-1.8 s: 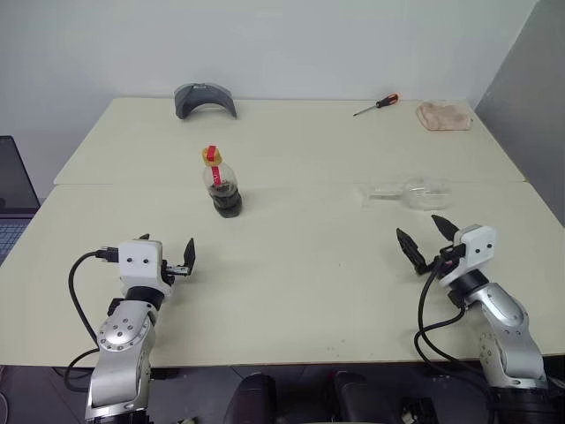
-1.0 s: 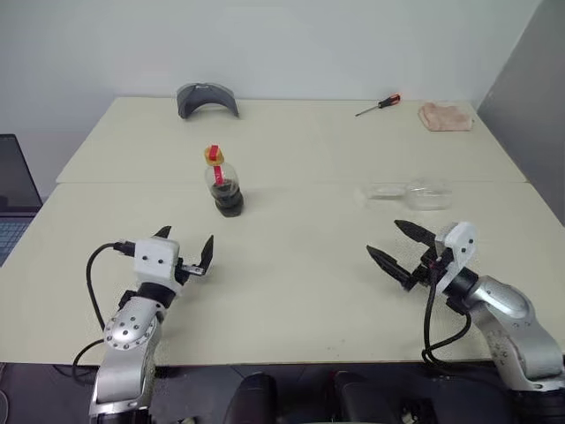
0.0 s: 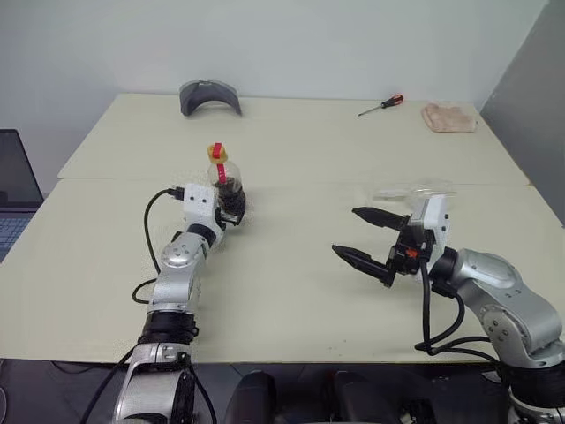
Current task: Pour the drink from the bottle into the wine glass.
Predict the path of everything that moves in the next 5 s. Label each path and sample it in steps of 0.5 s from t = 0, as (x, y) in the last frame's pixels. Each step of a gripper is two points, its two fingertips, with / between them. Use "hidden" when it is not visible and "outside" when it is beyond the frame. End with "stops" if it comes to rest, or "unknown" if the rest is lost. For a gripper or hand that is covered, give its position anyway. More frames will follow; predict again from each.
plastic drink bottle: (223, 185) (228, 182) (267, 205) (315, 236) (337, 252) (340, 258) (343, 263) (349, 263) (353, 257) stops
yellow bottle cap with red tape: (217, 153) (220, 151) (265, 175) (321, 205) (348, 222) (351, 230) (354, 238) (361, 239) (367, 233) stops
left gripper: (208, 184)/(242, 190) (216, 179)/(247, 185) (262, 202)/(285, 211) (319, 232)/(332, 245) (346, 249)/(355, 263) (349, 255)/(356, 271) (352, 261)/(357, 278) (356, 261)/(362, 278) (359, 254)/(367, 270) stops
right gripper: (332, 246)/(352, 209) (330, 244)/(350, 209) (334, 240)/(357, 206) (341, 236)/(367, 203) (341, 234)/(365, 204) (344, 238)/(359, 214) (347, 243)/(352, 224) (354, 241)/(362, 209) (350, 229)/(378, 201) (351, 224)/(376, 211) (355, 234)/(369, 216)

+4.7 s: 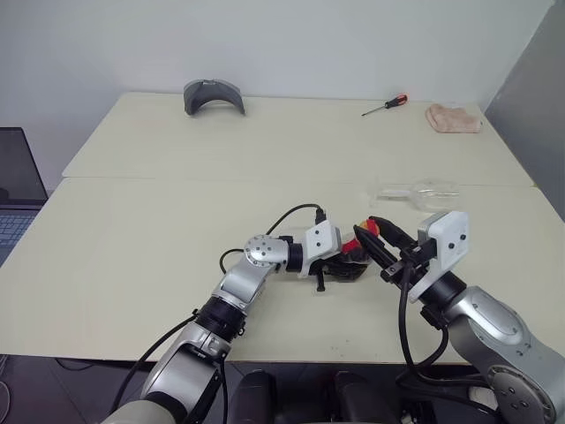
right gripper: (354, 225)/(370, 216) (355, 239)/(369, 216) (356, 254)/(368, 215) (338, 223)/(373, 195) (386, 231)/(424, 212) (363, 221)/(399, 201) (359, 224)/(394, 202) (355, 222)/(389, 200) (365, 233)/(398, 213) (362, 239)/(393, 216) (354, 224)/(382, 206)

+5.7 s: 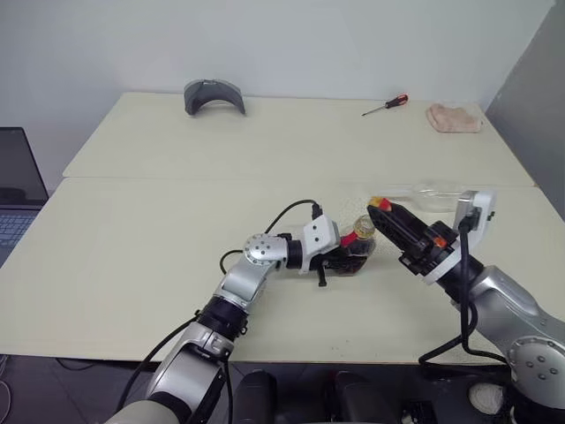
plastic drink bottle: (355, 248) (356, 247) (357, 247) (292, 214) (228, 184) (204, 175) (203, 175) (202, 175) (196, 176) (193, 177) (191, 177)
yellow bottle cap with red tape: (380, 205) (428, 254) (439, 270) hidden hidden hidden hidden hidden hidden hidden hidden
left gripper: (358, 243)/(367, 258) (359, 243)/(369, 258) (359, 242)/(369, 257) (287, 210)/(304, 221) (217, 181)/(240, 188) (190, 179)/(220, 184) (178, 197)/(219, 203) (207, 203)/(241, 219) (279, 194)/(299, 225) (302, 194)/(316, 230) (304, 194)/(318, 230)
right gripper: (367, 207)/(382, 202) (416, 253)/(433, 249) (414, 270)/(447, 264) (364, 258)/(394, 235) (316, 246)/(338, 211) (298, 245)/(317, 208) (319, 241)/(341, 209) (358, 220)/(385, 214) (387, 199)/(403, 215) (394, 192)/(401, 210) (389, 189)/(396, 204)

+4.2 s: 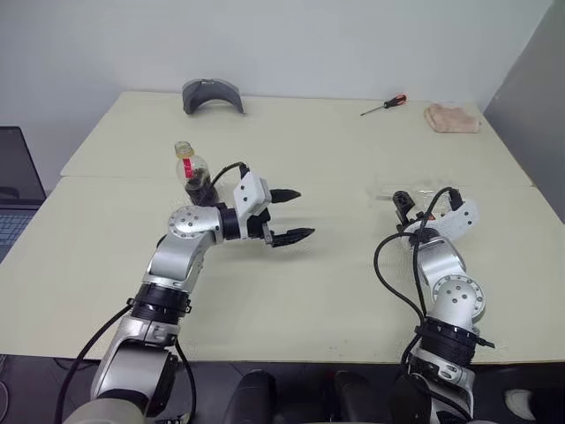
clear wine glass: (418, 195) (416, 195) (414, 194) (412, 193) (370, 192) (328, 192) (299, 193) (303, 195) (300, 195) (303, 196) (305, 196)
left gripper: (301, 194)/(315, 230) (303, 194)/(317, 230) (304, 194)/(318, 230) (305, 194)/(320, 231) (284, 199)/(301, 233) (263, 204)/(283, 236) (245, 208)/(268, 238) (244, 208)/(267, 239) (238, 209)/(263, 237) (210, 199)/(241, 219) (182, 189)/(220, 200)
right gripper: (397, 194)/(404, 214) (392, 191)/(399, 207) (387, 188)/(394, 201) (383, 185)/(388, 193) (349, 196)/(356, 200) (316, 206)/(324, 206) (288, 216)/(304, 210) (296, 233)/(314, 216) (307, 252)/(326, 225) (313, 258)/(331, 224) (318, 264)/(336, 222)

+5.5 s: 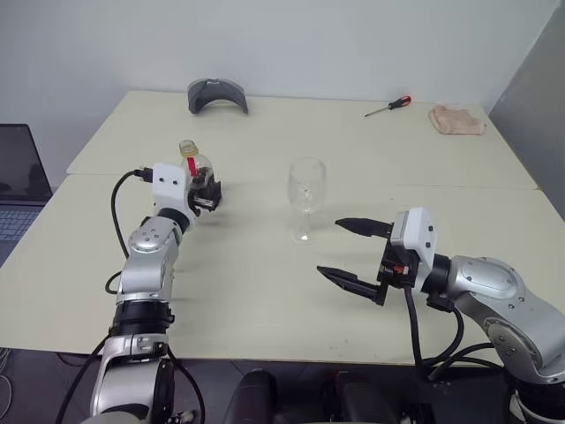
plastic drink bottle: (200, 175) (200, 175) (200, 175) (230, 155) (260, 136) (269, 132) (275, 126) (275, 119) stops
left gripper: (180, 177)/(220, 181) (183, 176)/(215, 179) (186, 173)/(217, 178) (216, 150)/(242, 160) (246, 126)/(267, 143) (264, 117)/(271, 143) (279, 112)/(274, 138) (280, 107)/(272, 132) stops
right gripper: (317, 267)/(335, 222) (316, 261)/(335, 217) (310, 262)/(329, 217) (312, 240)/(337, 201) (314, 218)/(345, 184) (306, 213)/(338, 183) (303, 209)/(336, 181) (304, 205)/(336, 178) (303, 203)/(336, 178) (301, 204)/(334, 179) (300, 207)/(333, 181)

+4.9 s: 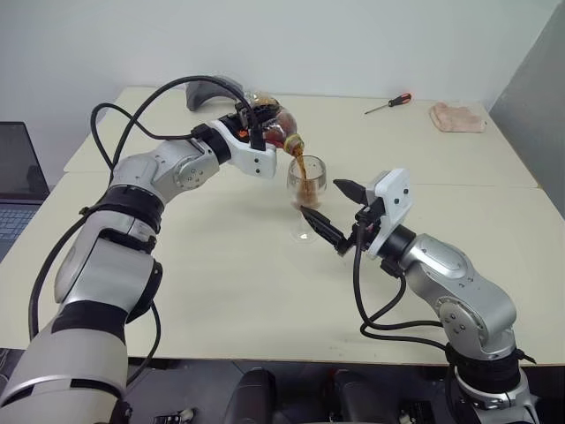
plastic drink bottle: (274, 121) (272, 117) (272, 115) (272, 115) (272, 115) (274, 113) (276, 111) (253, 111) (225, 136) (196, 168) (191, 174)
left gripper: (280, 107)/(269, 132) (278, 102)/(267, 127) (278, 100)/(267, 125) (279, 99)/(267, 125) (279, 99)/(267, 125) (280, 98)/(269, 123) (281, 96)/(271, 121) (241, 100)/(258, 121) (210, 130)/(235, 144) (184, 166)/(209, 172) (170, 184)/(209, 190)
right gripper: (300, 207)/(333, 181) (301, 209)/(334, 183) (300, 213)/(332, 187) (304, 211)/(337, 183) (307, 210)/(341, 181) (305, 212)/(339, 183) (303, 214)/(338, 186) (300, 232)/(329, 196) (296, 242)/(321, 202) (291, 249)/(314, 207) (295, 247)/(318, 205)

